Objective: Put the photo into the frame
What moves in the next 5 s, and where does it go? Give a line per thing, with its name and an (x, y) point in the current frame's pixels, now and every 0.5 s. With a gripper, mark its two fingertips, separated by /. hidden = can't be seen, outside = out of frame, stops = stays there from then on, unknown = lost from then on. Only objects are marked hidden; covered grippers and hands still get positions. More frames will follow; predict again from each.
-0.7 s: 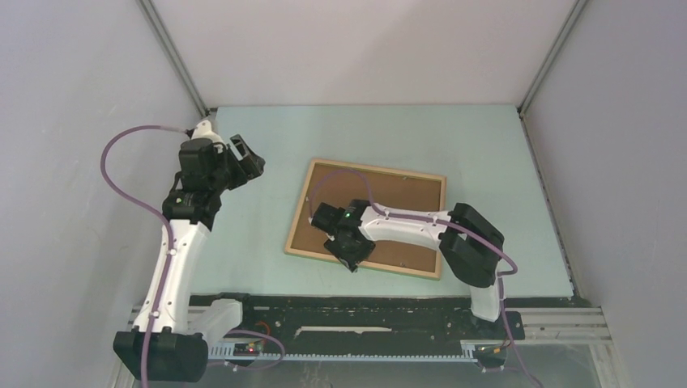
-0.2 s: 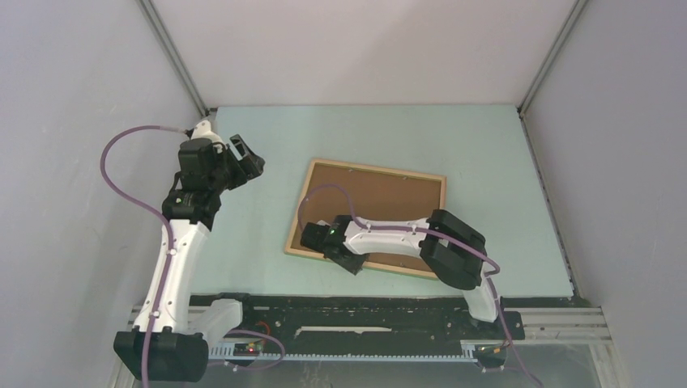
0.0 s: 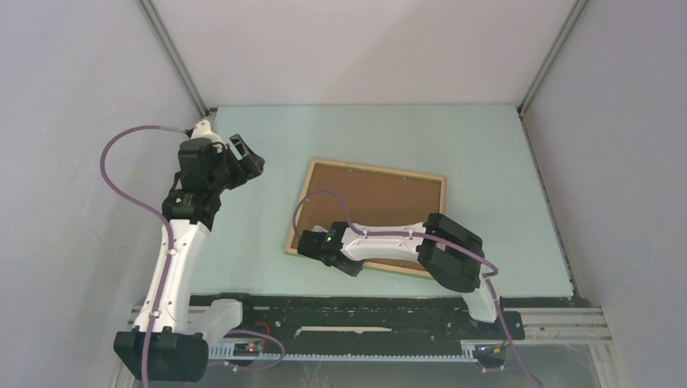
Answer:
green wooden picture frame with photo: (370, 217) (374, 201) (376, 194) (376, 198) (377, 198) (383, 197) (388, 198) (388, 198) (384, 198) (372, 205) (369, 207)
robot's left gripper: (239, 170)/(261, 160) (229, 173)/(251, 161) (298, 232)/(308, 211) (296, 239)/(306, 215) (296, 248)/(307, 224) (306, 242)/(314, 219) (325, 236)/(332, 216) (337, 213)/(340, 203) (334, 205)/(334, 204) (321, 209)/(321, 208) (318, 212)/(319, 210)
robot's right gripper: (362, 264)/(365, 258) (361, 252)/(364, 249) (358, 219)/(358, 219) (358, 242)/(370, 233) (367, 248)/(375, 240) (370, 241)/(370, 241) (365, 236)/(365, 236) (364, 235)/(364, 235) (346, 246)/(366, 228) (354, 242)/(370, 225) (349, 242)/(363, 224)

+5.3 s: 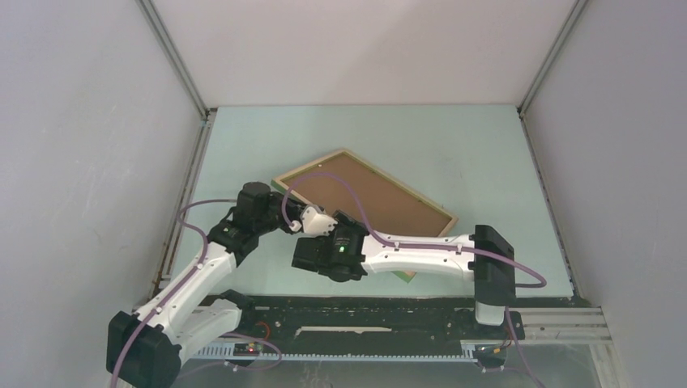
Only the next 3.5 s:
green wooden picture frame with photo: (369, 207) (371, 193) (385, 169) (395, 164) (358, 185) (297, 209) (264, 220) (260, 222)
robot's left gripper: (320, 211)/(321, 210) (308, 198)/(308, 171) (246, 170)/(255, 147) (253, 181)/(264, 159) (261, 193)/(272, 173) (261, 199)/(273, 180) (261, 203)/(274, 184) (258, 191)/(272, 175)
robot's right gripper: (356, 237)/(366, 223) (359, 220)/(360, 217) (378, 157)/(382, 154) (433, 148)/(436, 150) (400, 190)/(402, 192) (338, 215)/(340, 217) (302, 219)/(307, 222) (335, 226)/(361, 225)

